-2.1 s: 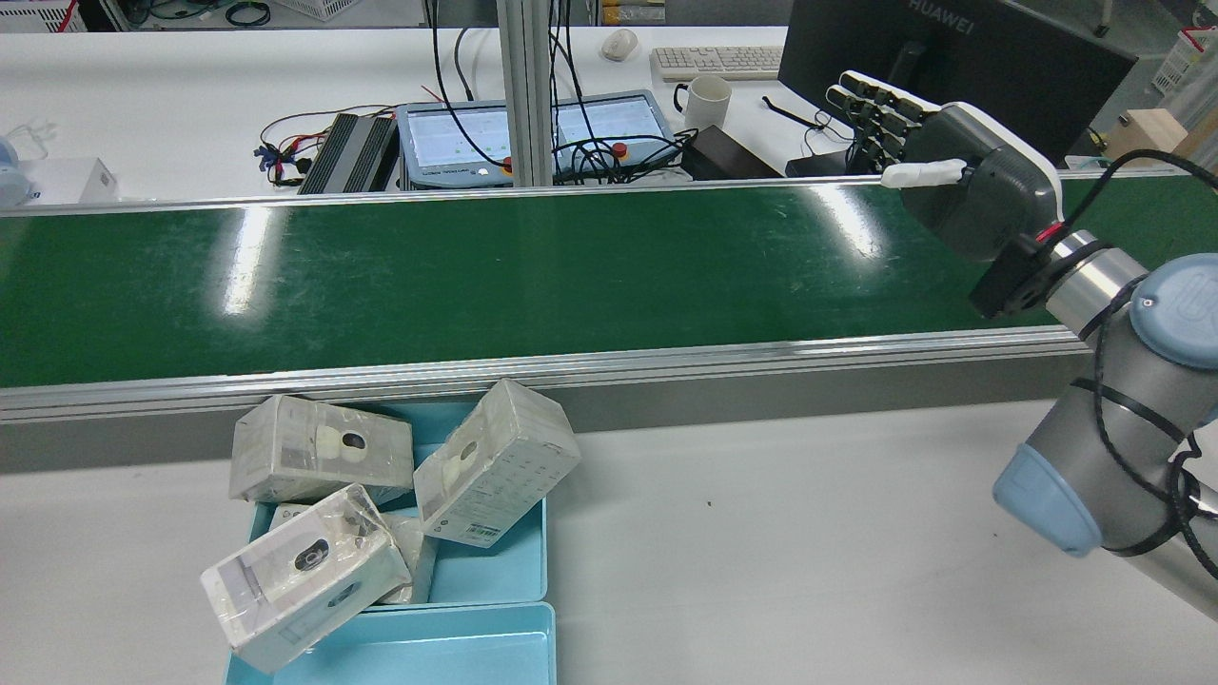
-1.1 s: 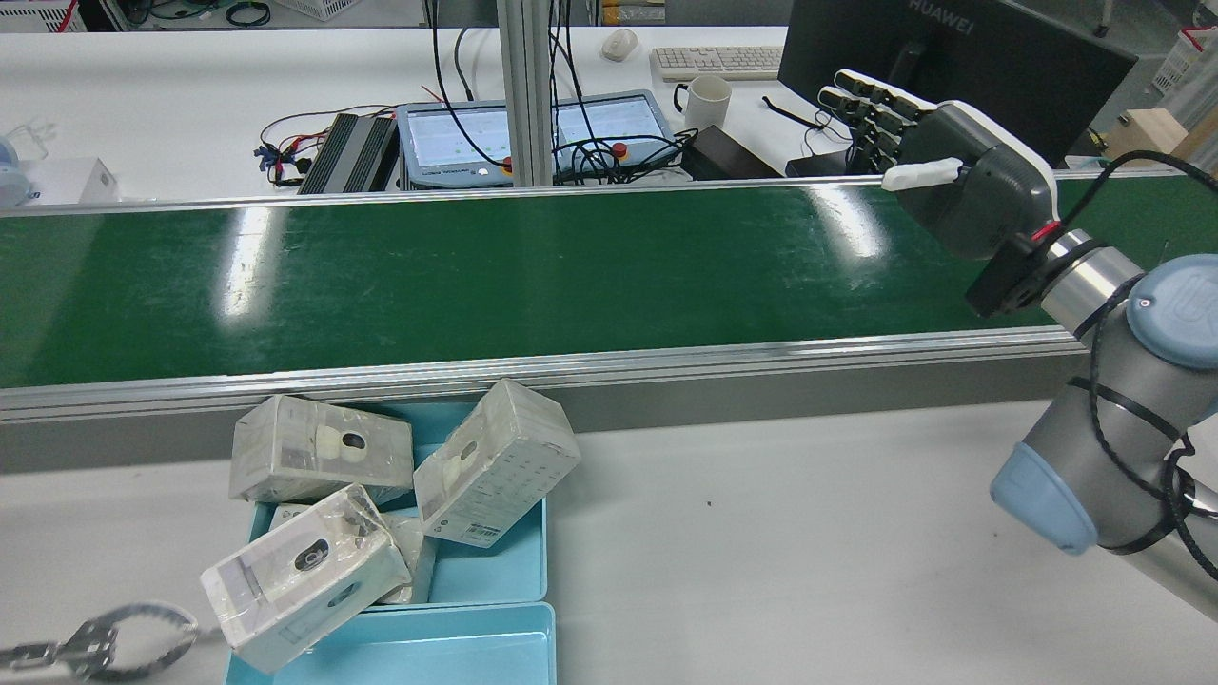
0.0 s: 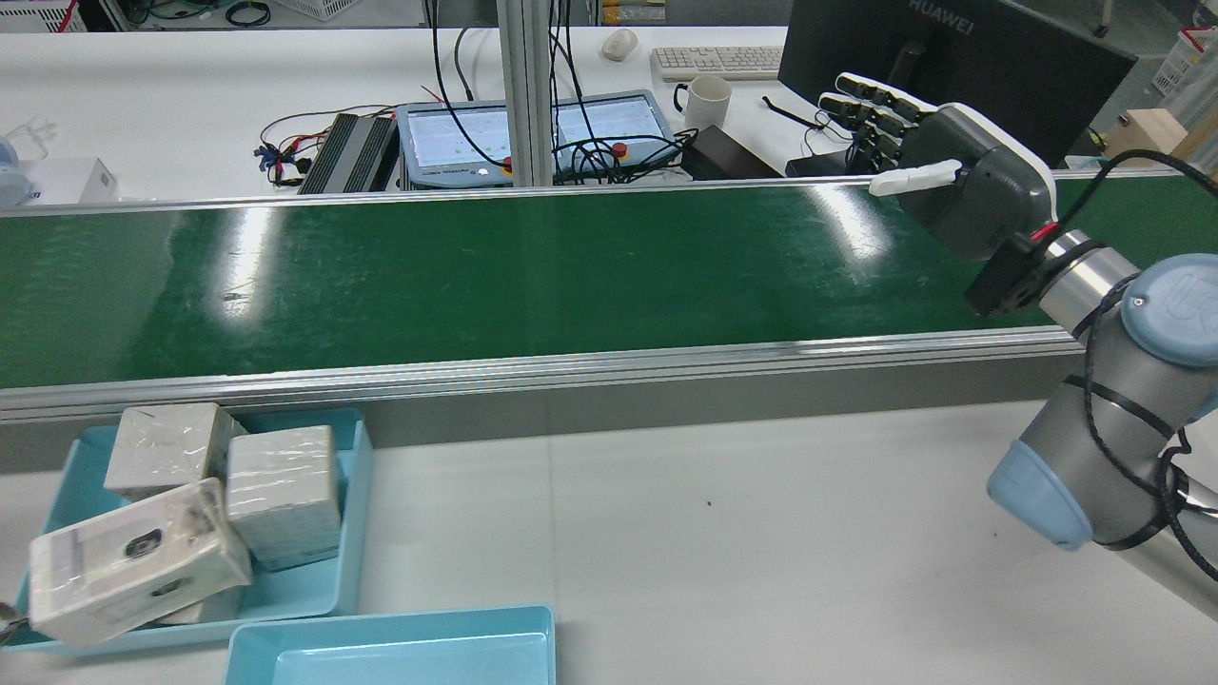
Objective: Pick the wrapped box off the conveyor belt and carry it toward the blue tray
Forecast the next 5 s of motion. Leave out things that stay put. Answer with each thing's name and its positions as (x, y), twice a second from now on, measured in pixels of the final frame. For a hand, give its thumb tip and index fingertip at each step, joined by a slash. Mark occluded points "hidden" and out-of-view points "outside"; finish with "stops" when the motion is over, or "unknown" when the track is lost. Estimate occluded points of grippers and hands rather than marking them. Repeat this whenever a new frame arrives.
plastic-wrapped white box: hidden hidden (6, 266) (13, 254) (22, 238) (47, 233) (73, 231) (103, 228) (140, 227) (177, 225) (214, 223)
blue plastic tray: (390, 670) (390, 670) (390, 670) (389, 657) (388, 640) (390, 557) (390, 537) stops
five-fingered robot hand: (872, 186)/(839, 78) (884, 191)/(841, 78) (888, 191)/(841, 78) (886, 187)/(836, 76) (883, 183)/(830, 74) (875, 183)/(828, 73) (869, 181)/(822, 71) (866, 188)/(813, 78) (823, 198)/(774, 98) (781, 197)/(742, 105) (747, 198)/(714, 110)

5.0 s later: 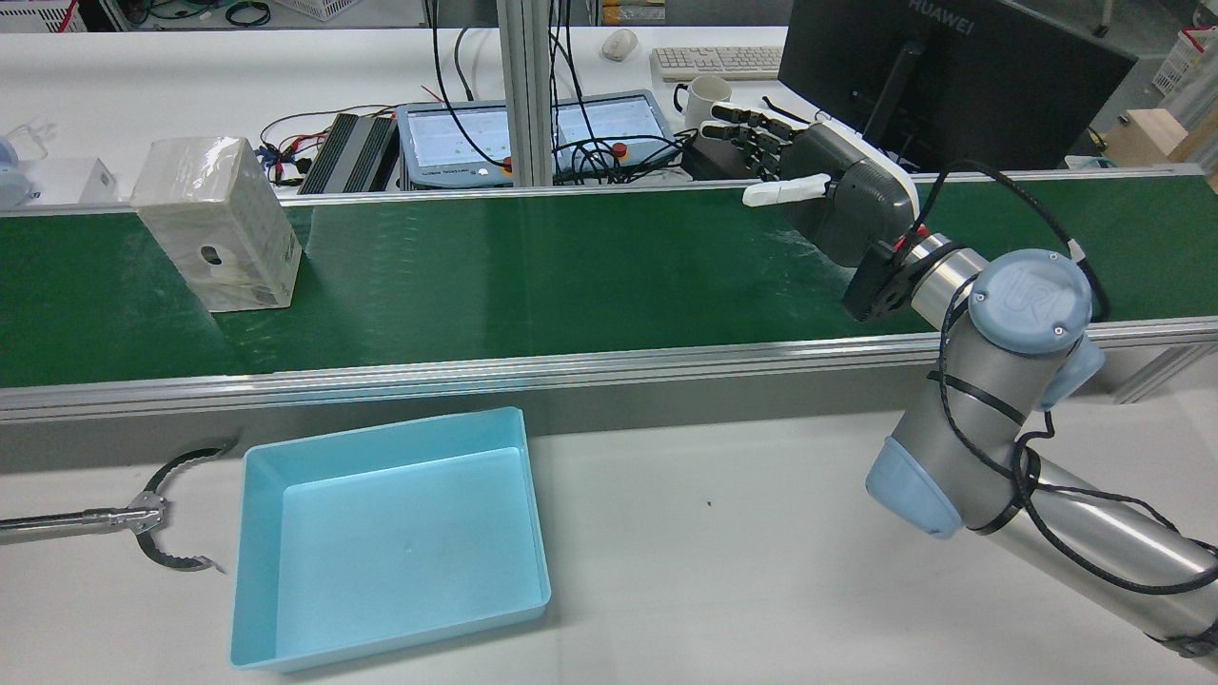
plastic-wrapped white box: (217, 223) (255, 221) (292, 221) (329, 219) (369, 218) (407, 216) (441, 214) (478, 213) (498, 216) (492, 220) (474, 240)
five-fingered robot hand: (744, 198)/(712, 110) (738, 209)/(704, 118) (735, 209)/(700, 118) (715, 208)/(679, 118) (675, 212)/(647, 123) (618, 220)/(605, 125) (570, 221)/(570, 121) (519, 229)/(529, 123) (489, 242)/(509, 138) (476, 232)/(499, 131) (461, 234)/(485, 131)

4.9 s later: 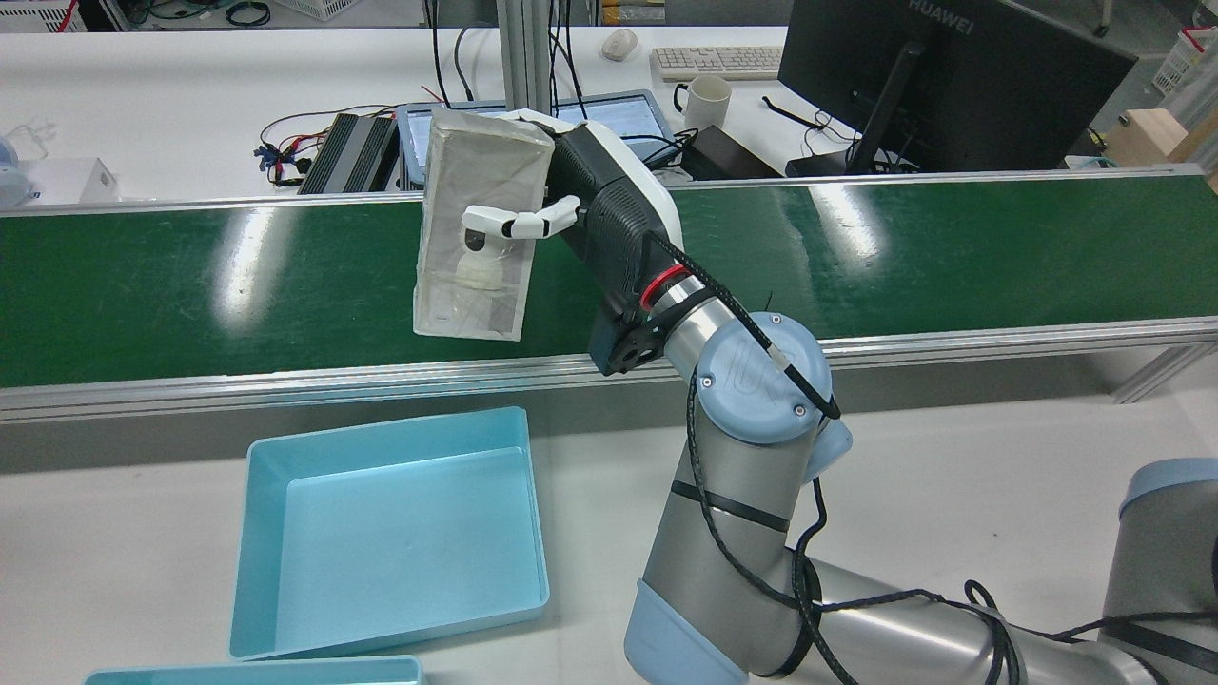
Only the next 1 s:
plastic-wrapped white box: (480, 225) (438, 351) (413, 393)
five-fingered robot hand: (466, 217)/(491, 116) (421, 353)/(444, 239) (411, 446)/(423, 287)

